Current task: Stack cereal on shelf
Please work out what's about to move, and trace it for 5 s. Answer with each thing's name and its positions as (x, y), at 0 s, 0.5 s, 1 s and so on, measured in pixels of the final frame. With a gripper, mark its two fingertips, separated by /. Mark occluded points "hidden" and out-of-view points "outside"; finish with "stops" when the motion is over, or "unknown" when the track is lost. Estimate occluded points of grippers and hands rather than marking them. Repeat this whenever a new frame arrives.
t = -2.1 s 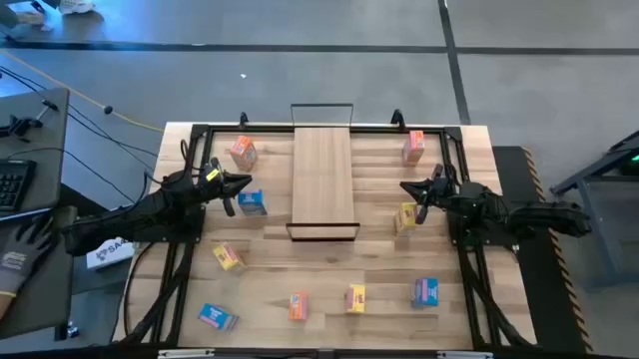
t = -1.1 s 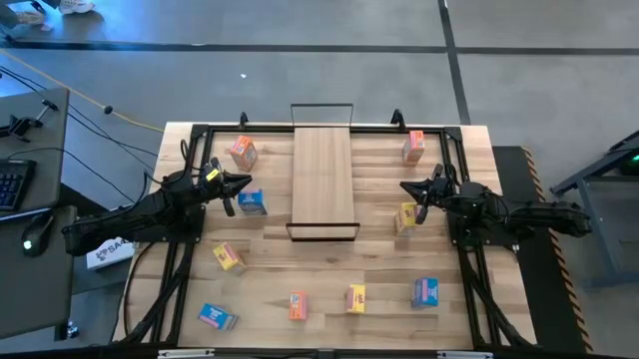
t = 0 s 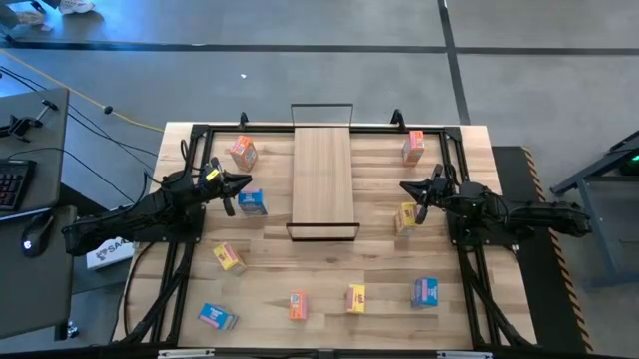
robot's right gripper: (400, 184)/(400, 184) (400, 184)/(400, 184) (400, 184)/(400, 184) (400, 183)/(400, 183) (402, 180)/(402, 180) (406, 177)/(406, 177) (409, 172)/(410, 169) (399, 173)/(407, 163) (405, 180)/(417, 173) (412, 198)/(425, 194) (408, 216)/(423, 213)

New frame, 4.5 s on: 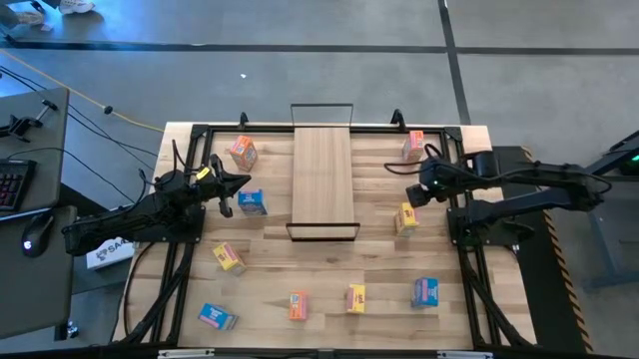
yellow cereal box: (406, 218) (406, 218) (406, 218) (406, 217) (409, 216) (408, 217) (407, 215) (397, 205) (381, 187) (365, 166) (349, 145)
robot's right gripper: (412, 198)/(425, 194) (408, 216)/(423, 213) (401, 217)/(417, 214) (402, 216)/(417, 213) (405, 212)/(425, 207) (404, 216)/(423, 213) (401, 221)/(416, 218) (394, 218)/(403, 216) (369, 176)/(379, 174) (342, 155)/(352, 152) (343, 148)/(352, 146)

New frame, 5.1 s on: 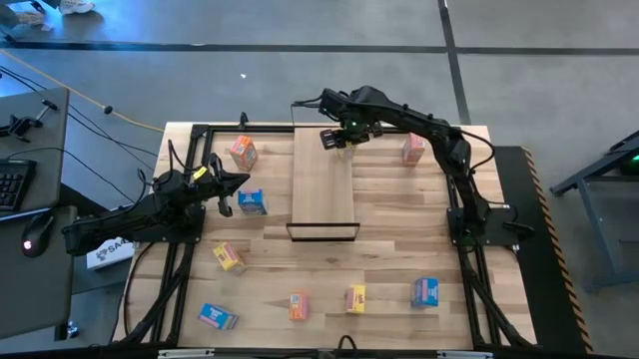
robot's right gripper: (343, 148)/(352, 146) (341, 148)/(351, 147) (339, 150)/(351, 149) (330, 142)/(345, 139) (341, 159)/(349, 153) (342, 184)/(342, 184) (367, 213)/(367, 213) (398, 259)/(398, 259) (409, 301)/(427, 302) (421, 292)/(446, 293) (416, 295)/(439, 297)

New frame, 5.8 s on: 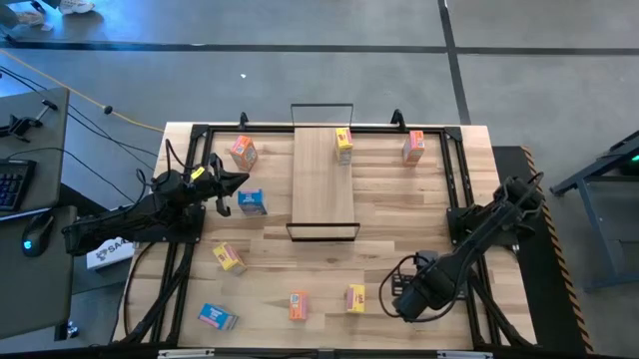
blue cereal box: hidden hidden hidden (386, 216) (365, 193) (347, 173) stops
robot's right gripper: (417, 290)/(435, 292) (419, 290)/(432, 291) (412, 265)/(426, 265) (389, 199)/(401, 198) (356, 170)/(366, 169) (348, 170)/(359, 169) (346, 166)/(360, 165) (343, 166)/(357, 164) (362, 164)/(373, 161) (368, 175)/(369, 175) (359, 175)/(359, 175)

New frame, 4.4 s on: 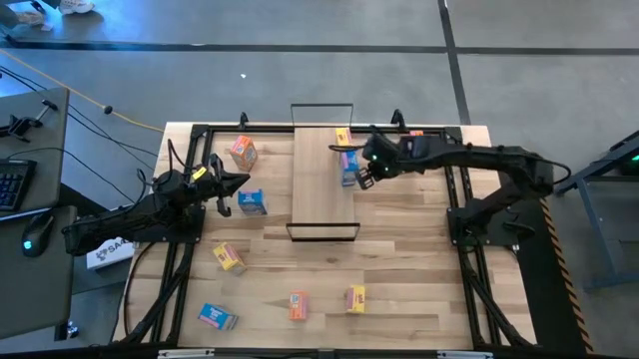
robot's right gripper: (370, 171)/(371, 171) (360, 175)/(360, 175) (354, 176)/(354, 176) (358, 169)/(358, 169) (357, 149)/(357, 149) (353, 149)/(353, 149) (356, 145)/(356, 145) (348, 147)/(348, 147) (359, 147)/(360, 146) (401, 149)/(420, 146) (408, 138)/(428, 138)

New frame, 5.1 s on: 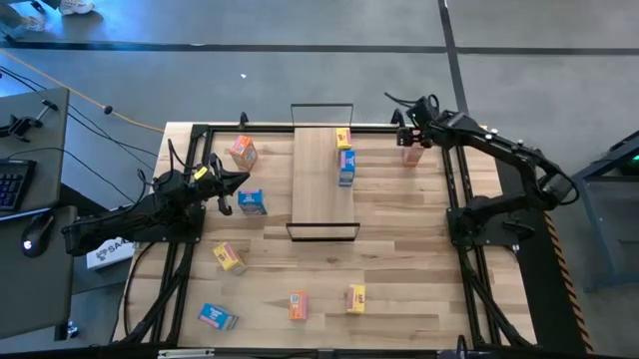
orange cereal box: (413, 148) (413, 149) (404, 153) (374, 188) (354, 199) (348, 192) stops
robot's left gripper: (250, 174)/(250, 174) (250, 174)/(250, 174) (250, 175)/(250, 175) (250, 174)/(250, 175) (250, 174)/(250, 174) (250, 175)/(250, 175) (250, 175)/(250, 175) (250, 175)/(250, 175) (250, 176)/(250, 176) (249, 181)/(249, 181) (262, 216)/(262, 216)
robot's right gripper: (408, 139)/(428, 139) (404, 145)/(419, 145) (401, 151)/(410, 151) (375, 183)/(385, 184) (351, 191)/(361, 192) (346, 189)/(357, 190) (344, 190)/(356, 190) (341, 187)/(357, 186) (343, 184)/(355, 177) (358, 181)/(359, 181) (381, 179)/(381, 179)

